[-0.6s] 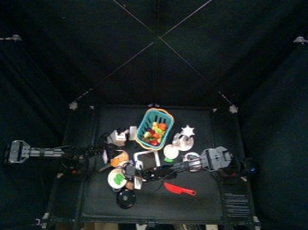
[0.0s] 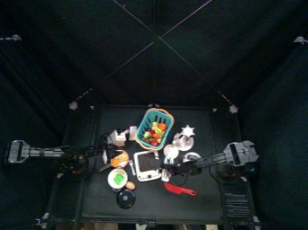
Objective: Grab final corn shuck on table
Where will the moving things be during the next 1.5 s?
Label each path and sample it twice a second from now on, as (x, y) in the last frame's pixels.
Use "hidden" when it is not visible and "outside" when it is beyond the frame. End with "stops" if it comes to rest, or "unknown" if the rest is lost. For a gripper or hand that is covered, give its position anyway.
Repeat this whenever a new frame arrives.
robot's right gripper: (159, 168) (167, 162) stops

